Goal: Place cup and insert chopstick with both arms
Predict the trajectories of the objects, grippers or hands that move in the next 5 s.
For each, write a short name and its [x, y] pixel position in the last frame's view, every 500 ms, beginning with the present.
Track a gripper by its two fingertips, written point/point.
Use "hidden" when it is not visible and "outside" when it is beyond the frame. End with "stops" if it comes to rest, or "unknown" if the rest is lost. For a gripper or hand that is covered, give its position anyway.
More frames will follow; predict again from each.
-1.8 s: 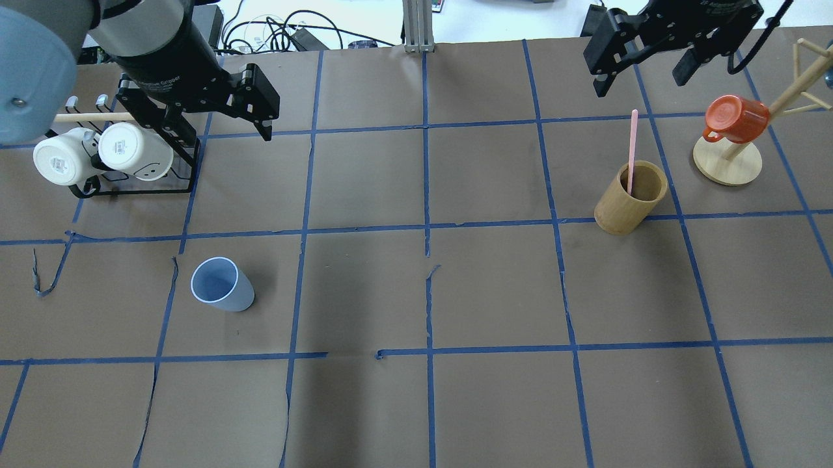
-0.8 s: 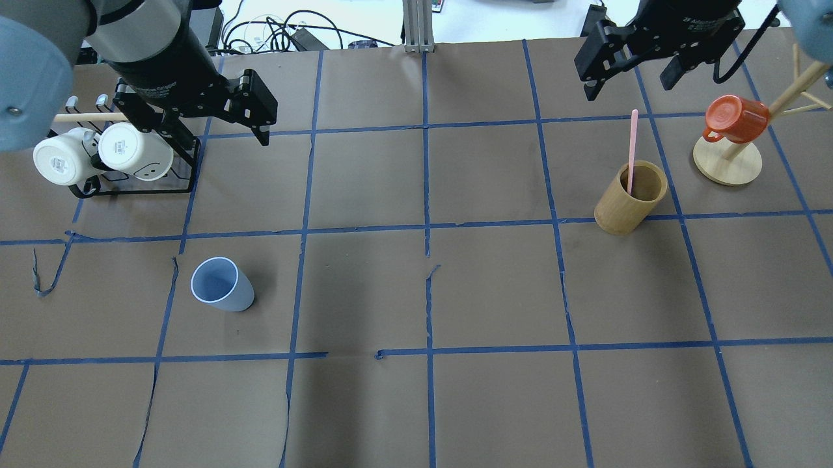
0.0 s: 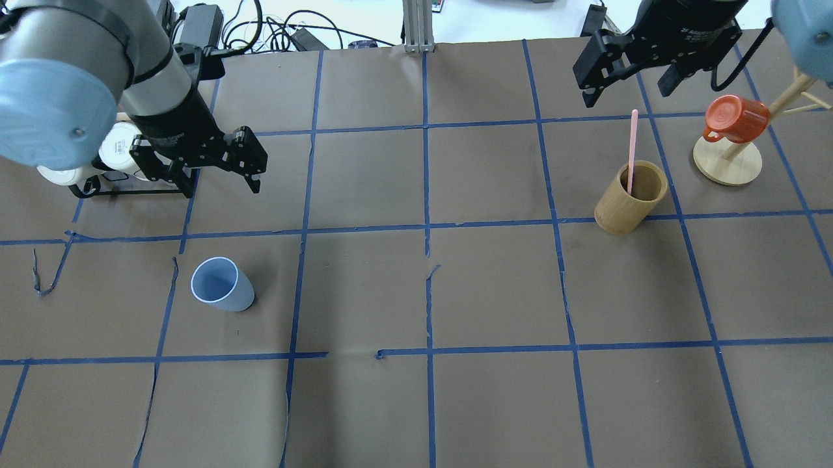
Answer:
light blue cup: [223, 285] [223, 285] [223, 285] [252, 259] [293, 223] [339, 190] [406, 168] [423, 167] [430, 162] stops
robot's left gripper: [197, 197]/[257, 192] [211, 253]/[264, 251] [218, 278]/[259, 277] [241, 274]/[244, 274] [282, 222]/[284, 222] [355, 178]/[357, 178] [422, 160]/[424, 159] [440, 159]/[442, 159] [412, 140]/[446, 134] [350, 139]/[408, 130] [290, 175]/[354, 165]
robot's right gripper: [589, 101]/[658, 91] [591, 100]/[660, 91] [595, 100]/[664, 90] [606, 95]/[674, 87] [604, 80]/[664, 76] [616, 112]/[672, 101] [610, 127]/[662, 116] [610, 141]/[659, 129] [612, 144]/[653, 132] [622, 149]/[654, 138] [633, 149]/[649, 144]

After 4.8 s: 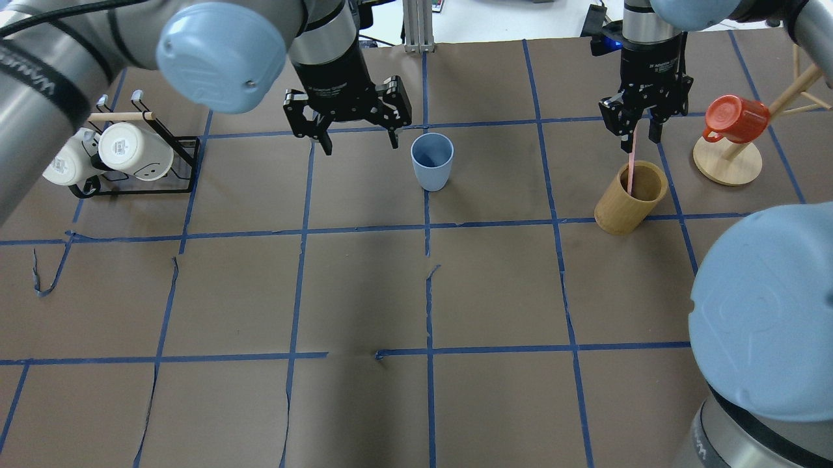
pink chopstick: [631, 161] [631, 161] [631, 161] [633, 161] [634, 156] [628, 101] [536, 70] [450, 74] [442, 93] [439, 114] [439, 135]
robot's left gripper: [313, 166]/[376, 158] [245, 165]/[311, 155] [212, 148]/[279, 148] stops
robot's right gripper: [630, 150]/[654, 142] [630, 149]/[642, 145] [628, 147]/[640, 144] [631, 143]/[637, 141] [635, 123]/[640, 122] [642, 62]/[648, 60] [551, 25]/[558, 23] [452, 40]/[458, 39] [434, 71]/[439, 70] [438, 101]/[443, 101] [439, 104]/[452, 102]

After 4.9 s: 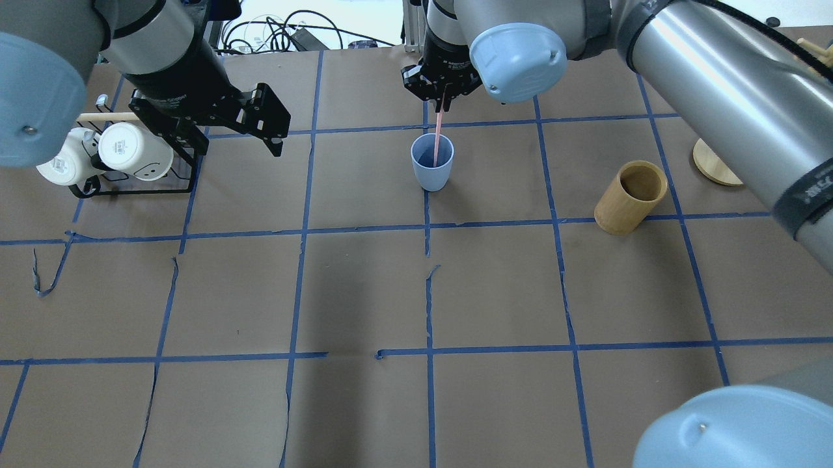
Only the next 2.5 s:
pink chopstick: [437, 133] [452, 156] stops
robot's right gripper: [440, 105]/[449, 104] [446, 72]/[487, 67] [542, 63]/[592, 54] [589, 115]/[654, 101] [582, 122]/[648, 105] [577, 126]/[641, 110]

